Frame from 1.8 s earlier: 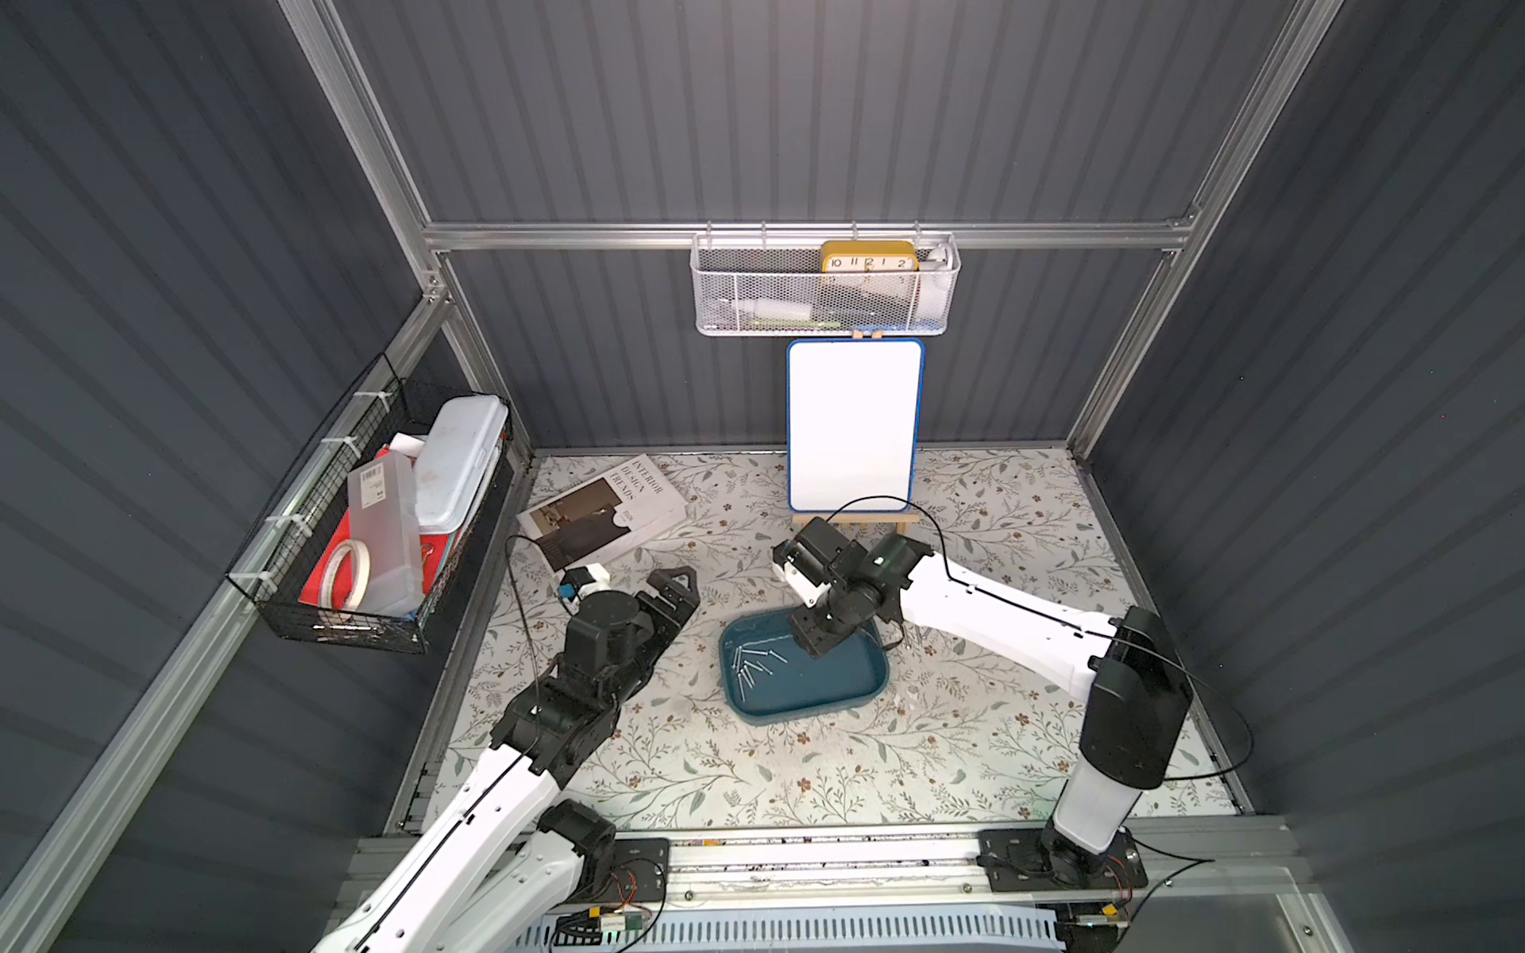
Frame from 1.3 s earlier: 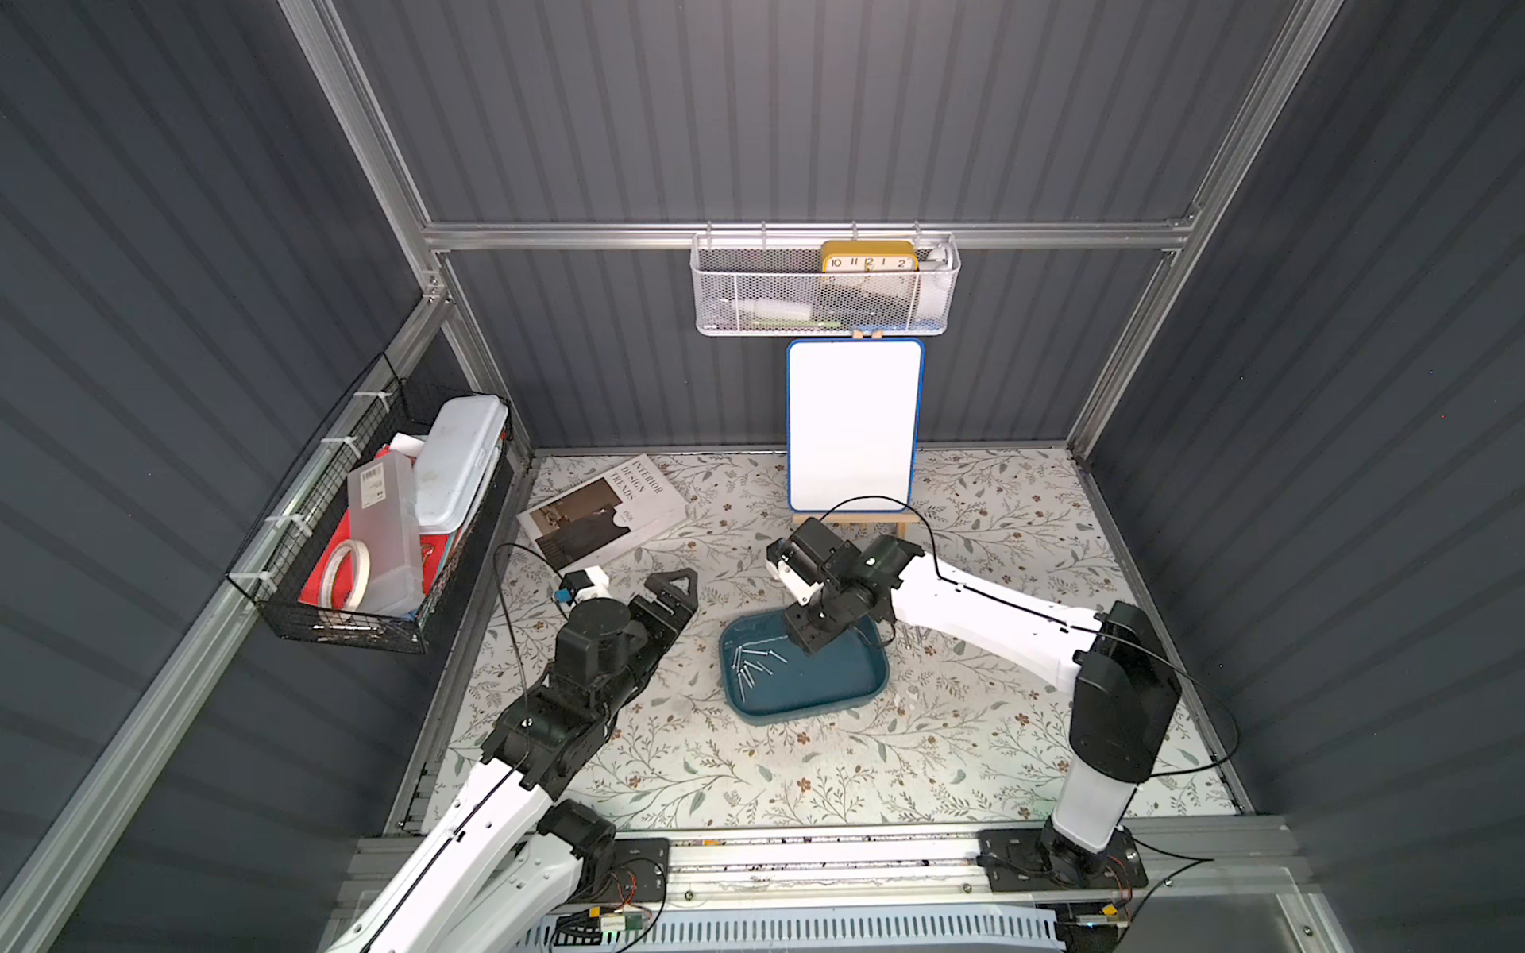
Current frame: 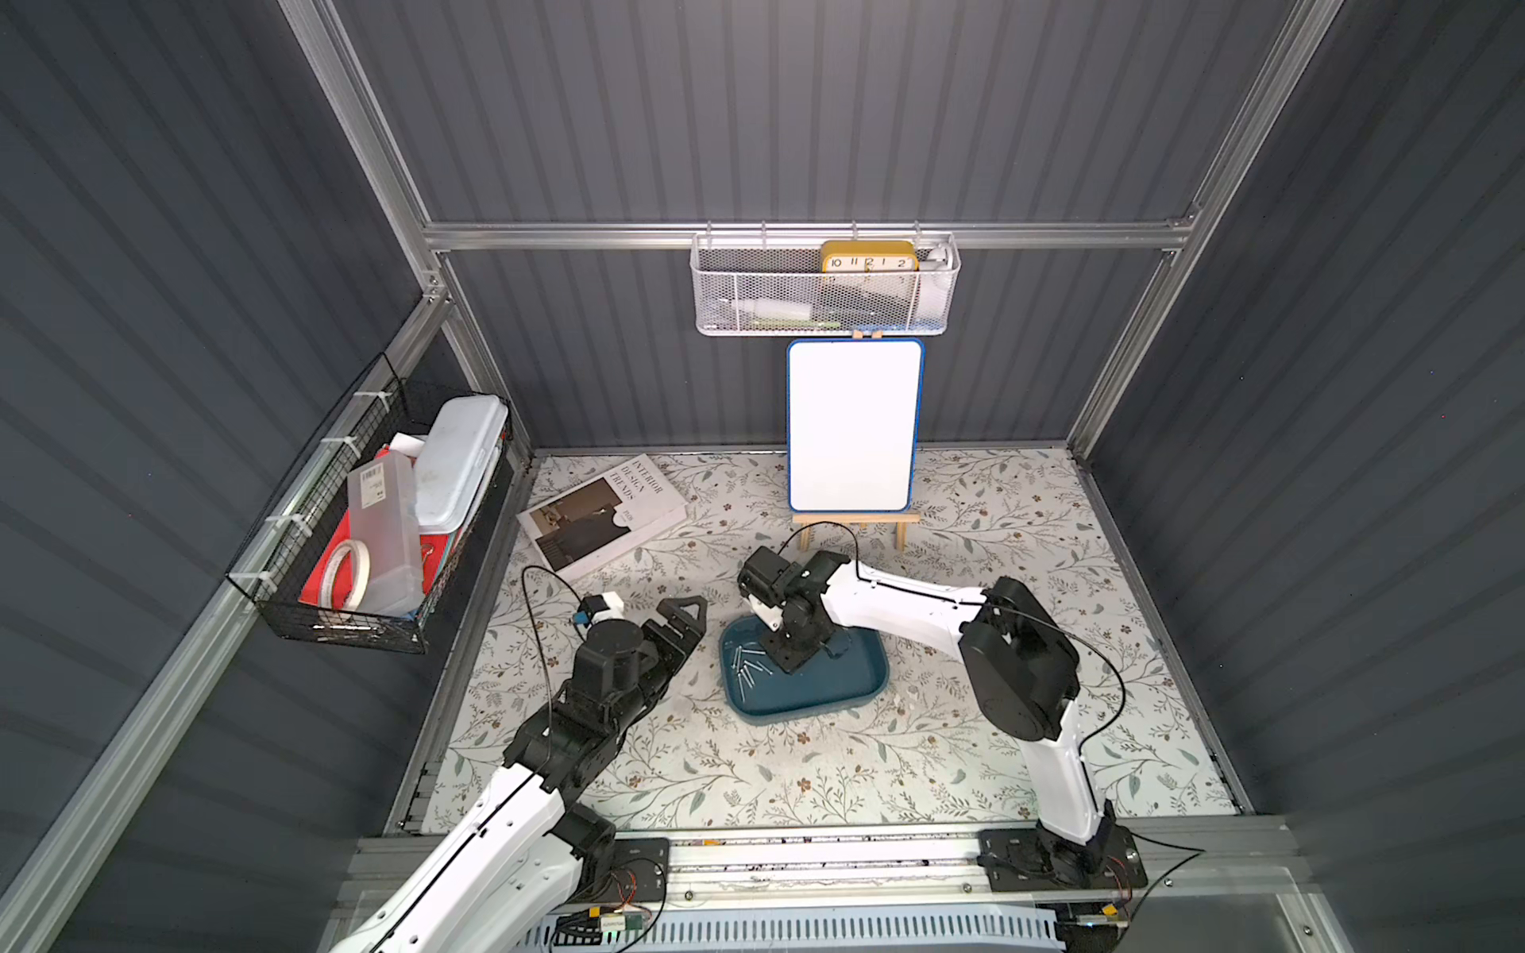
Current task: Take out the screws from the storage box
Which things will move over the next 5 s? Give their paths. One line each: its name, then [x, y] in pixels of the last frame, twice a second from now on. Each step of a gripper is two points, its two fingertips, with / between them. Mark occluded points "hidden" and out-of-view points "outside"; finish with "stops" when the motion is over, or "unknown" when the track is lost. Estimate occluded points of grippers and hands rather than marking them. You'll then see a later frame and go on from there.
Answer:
robot's left gripper: [672, 640]/[701, 600] [678, 637]/[706, 597] [680, 639]/[707, 599] [684, 638]/[711, 598] [686, 636]/[714, 596] [695, 632]/[722, 593] [704, 617]/[732, 580] [704, 616]/[733, 579] [707, 618]/[736, 581] [710, 616]/[740, 581] [715, 607]/[746, 574]
robot's right gripper: [779, 658]/[795, 644] [771, 664]/[785, 649] [774, 656]/[775, 654] [776, 646]/[777, 644] [788, 631]/[790, 629] [898, 593]/[900, 592] [922, 603]/[924, 603] [941, 637]/[944, 637] [944, 648]/[947, 648] [935, 644]/[947, 645] [931, 637]/[946, 639]

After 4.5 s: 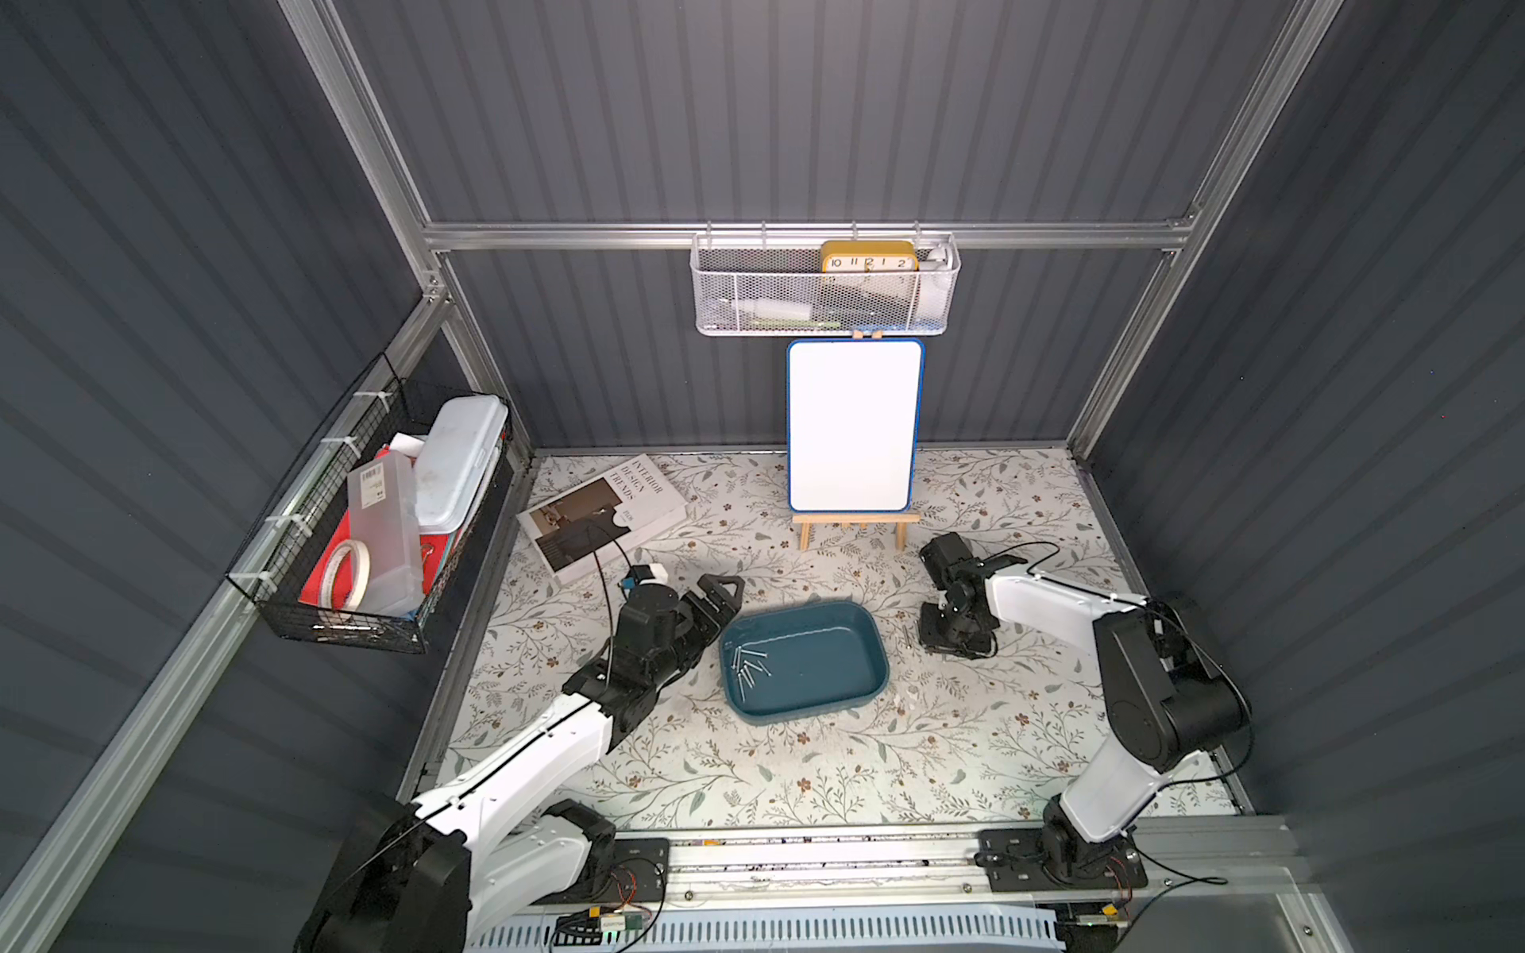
robot's left gripper: [709, 616]/[739, 581] [715, 607]/[746, 574] [718, 601]/[748, 570] [721, 592]/[751, 561] [707, 592]/[737, 560] [688, 612]/[717, 577] [679, 628]/[707, 591] [674, 636]/[699, 597] stops
robot's right gripper: [936, 644]/[948, 646] [931, 640]/[946, 642] [936, 609]/[956, 611] [959, 585]/[1020, 599] [902, 596]/[951, 594] [777, 650]/[800, 631] [756, 650]/[771, 634] [756, 652]/[768, 640] [758, 648]/[764, 642] [765, 646]/[768, 643] [775, 635]/[777, 634]

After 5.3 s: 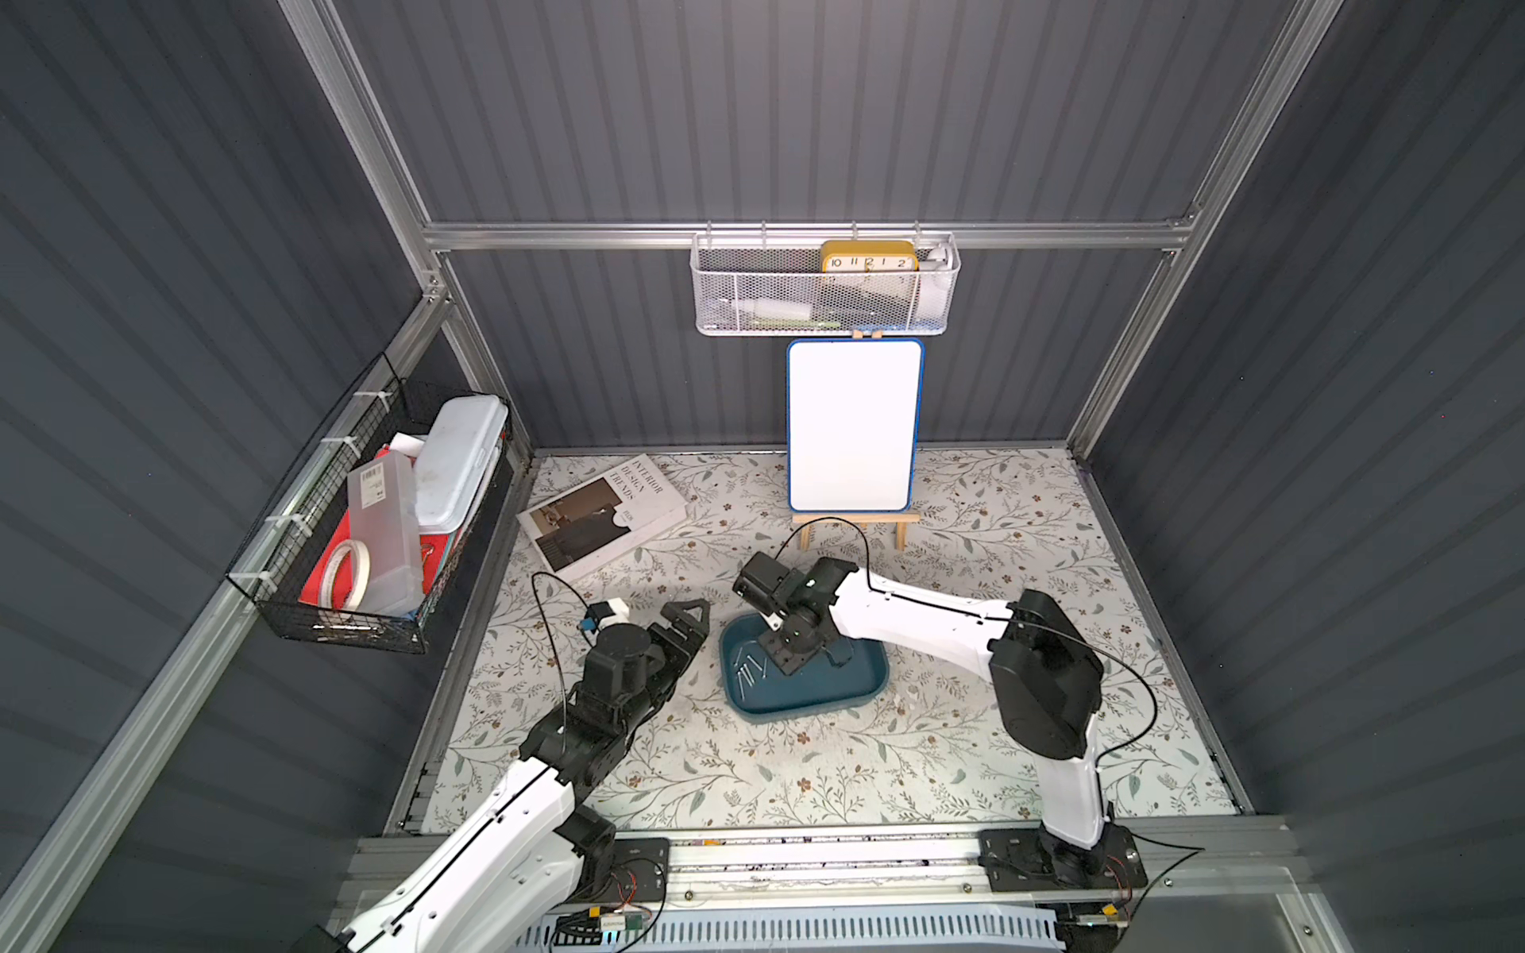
silver screw: hidden [797, 644] [793, 654] [782, 663] [773, 667] [772, 667] [772, 667] [772, 667] hidden hidden hidden
robot's right gripper: [789, 644]/[792, 642] [863, 611]/[866, 610] [916, 629]/[919, 629] [918, 672]/[920, 672] [916, 678]/[927, 677] [909, 636]/[926, 635] [806, 639]/[825, 630] [766, 652]/[779, 644] [763, 661]/[773, 655] [773, 663]/[779, 659] [783, 651]/[785, 649]

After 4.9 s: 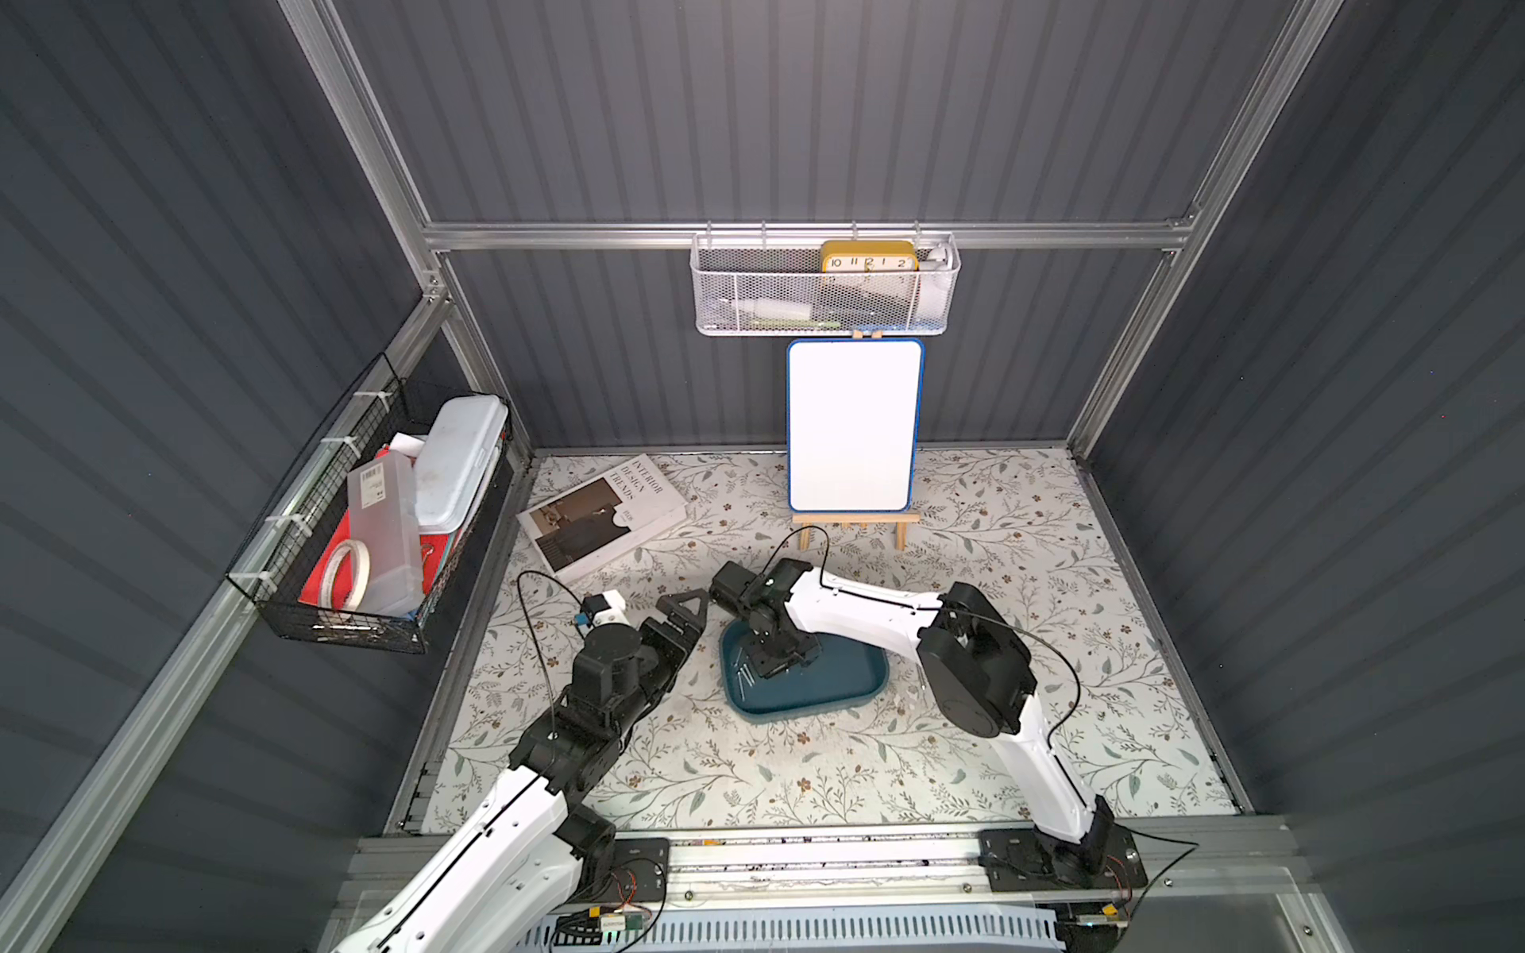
robot's left gripper: [679, 633]/[703, 593] [689, 627]/[713, 590] [707, 624]/[737, 590] [708, 622]/[738, 589] [709, 622]/[738, 589] [710, 624]/[738, 590] [708, 624]/[737, 590] [705, 617]/[732, 583] [686, 619]/[708, 583] [671, 641]/[692, 601] [662, 643]/[683, 600]
robot's right gripper: [779, 656]/[782, 655] [785, 616]/[788, 615] [863, 607]/[866, 606] [938, 645]/[940, 645] [904, 671]/[906, 671] [902, 674]/[906, 673] [904, 666]/[915, 664] [891, 630]/[906, 626] [755, 649]/[770, 640] [740, 656]/[753, 648] [748, 664]/[759, 657]

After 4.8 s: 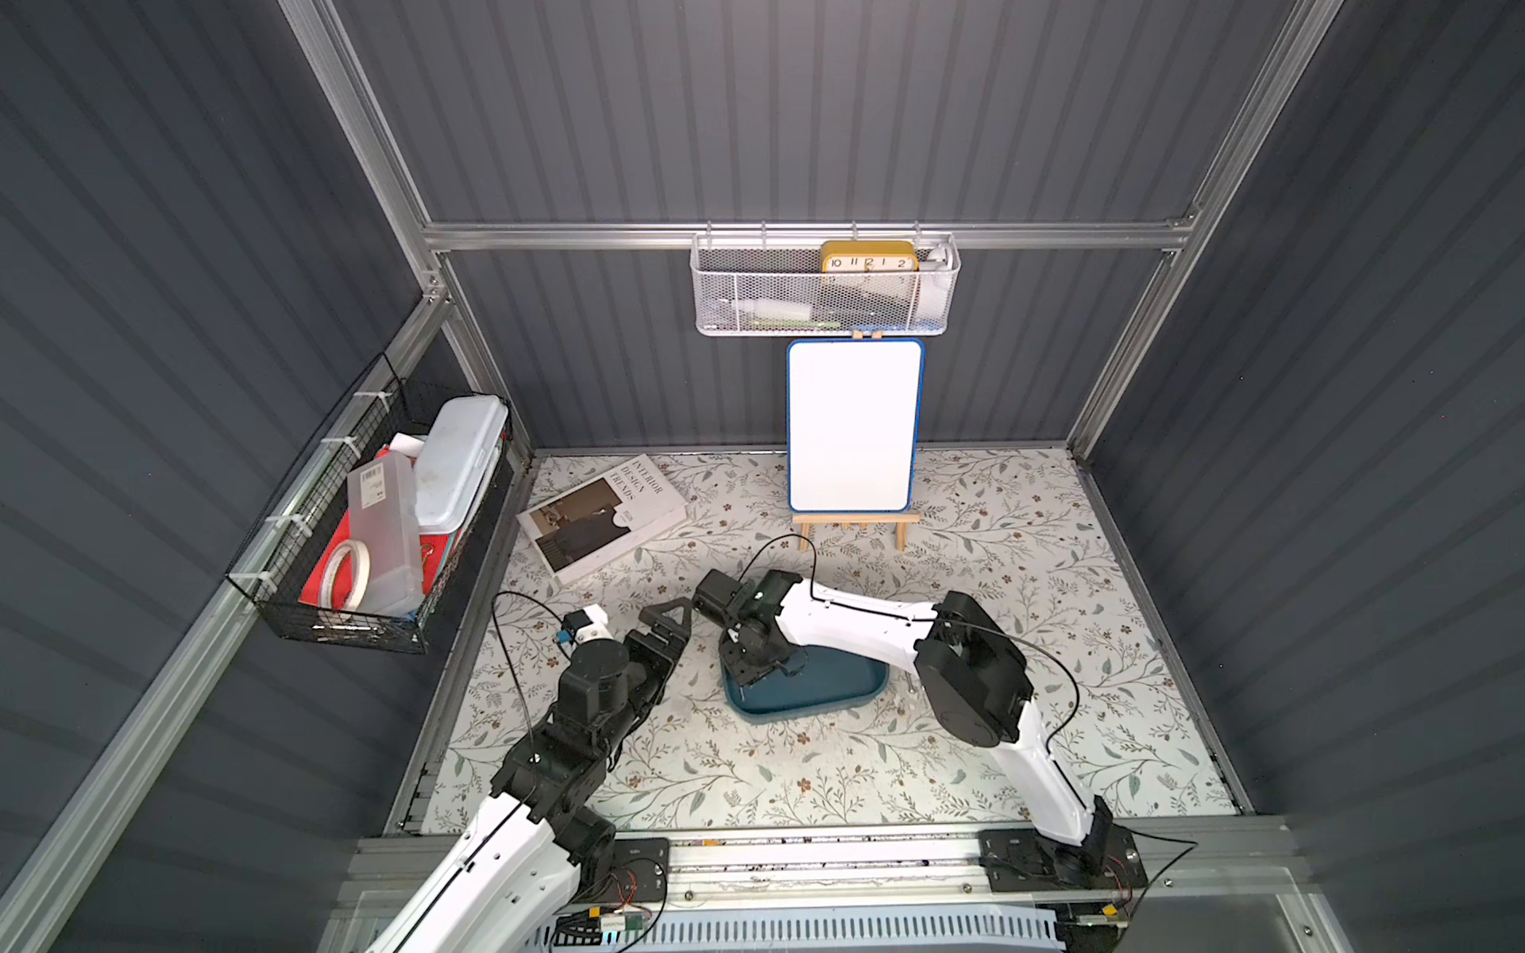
robot's left gripper: [665, 643]/[686, 602] [656, 643]/[676, 599] [661, 631]/[682, 590] [666, 618]/[685, 579] [666, 625]/[685, 585] [666, 630]/[685, 590] [667, 630]/[685, 590] [672, 627]/[693, 588] [721, 585]/[747, 557] [732, 586]/[760, 558] [726, 602]/[756, 573]
robot's right gripper: [747, 666]/[759, 657] [752, 660]/[756, 658] [753, 633]/[754, 633] [758, 648]/[766, 643] [755, 654]/[763, 649] [755, 654]/[762, 649] [755, 649]/[757, 648] [761, 611]/[763, 610] [914, 611]/[917, 611] [942, 669]/[944, 669] [936, 682]/[941, 682]

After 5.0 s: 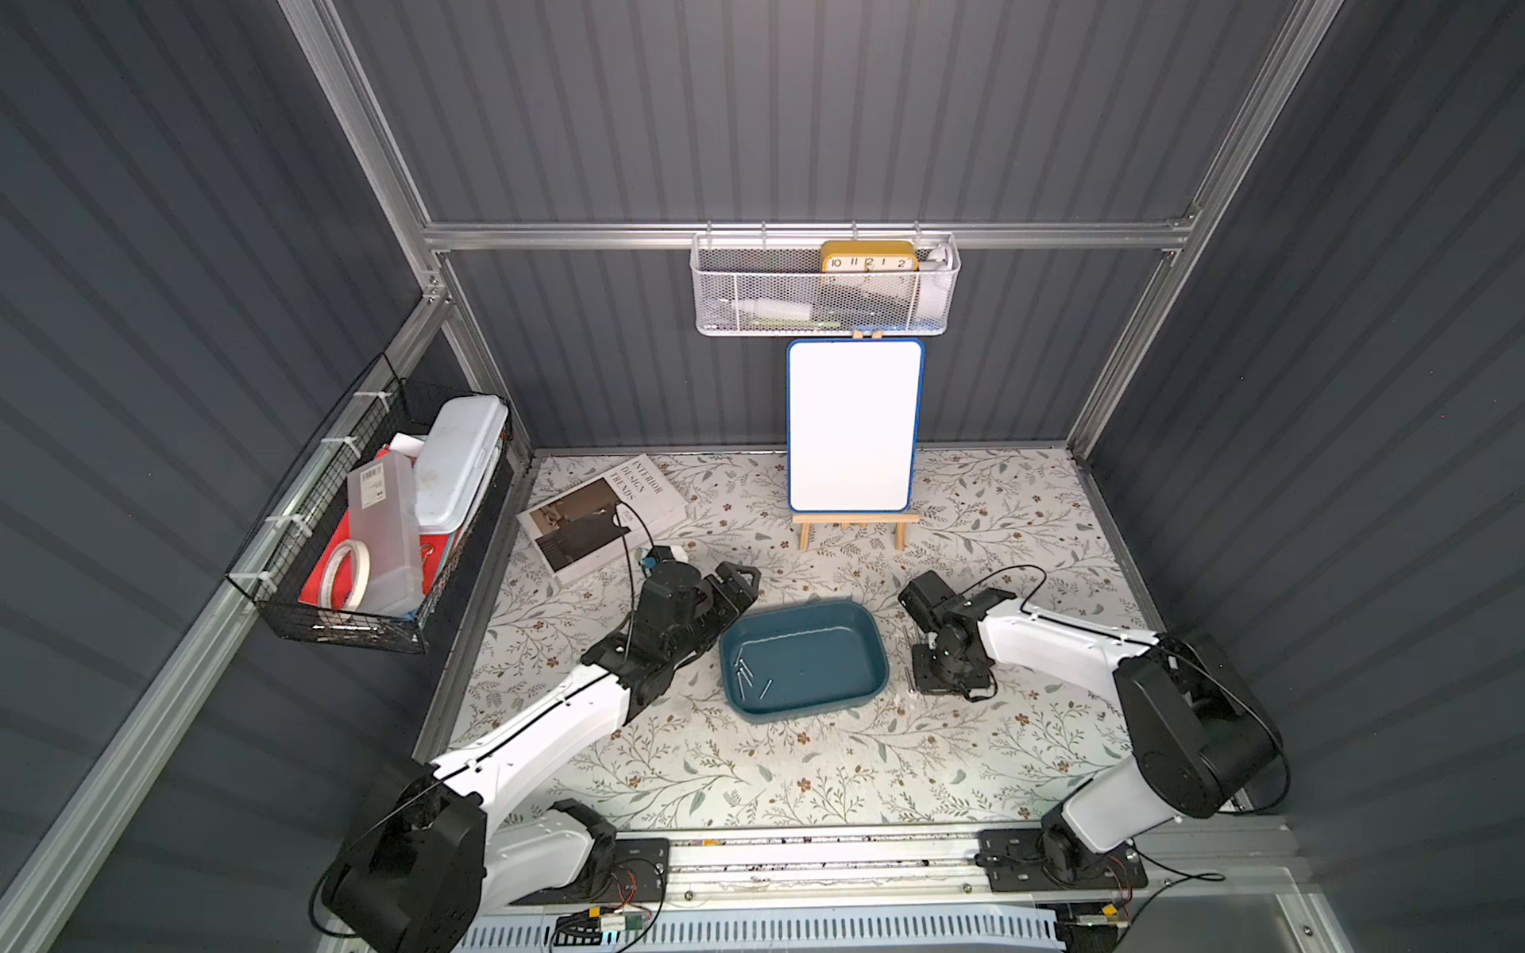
silver screw: [741, 677] [741, 677] [741, 677] [741, 677] hidden hidden hidden [827, 672] [811, 690] [817, 678] [816, 670]
robot's left gripper: [726, 602]/[756, 572] [725, 610]/[753, 583] [702, 610]/[723, 578] [693, 626]/[714, 591] [676, 639]/[694, 600] [659, 637]/[676, 597] [657, 637]/[673, 596] [667, 638]/[684, 598] [682, 631]/[702, 593] stops
robot's right gripper: [936, 682]/[941, 682] [927, 663]/[943, 662] [813, 638]/[841, 629] [748, 671]/[778, 652] [752, 681]/[781, 664] [745, 686]/[775, 670] [755, 670]/[766, 665] [785, 640]/[786, 639] [780, 638]/[786, 635] [760, 668]/[781, 656] [761, 664]/[769, 659]

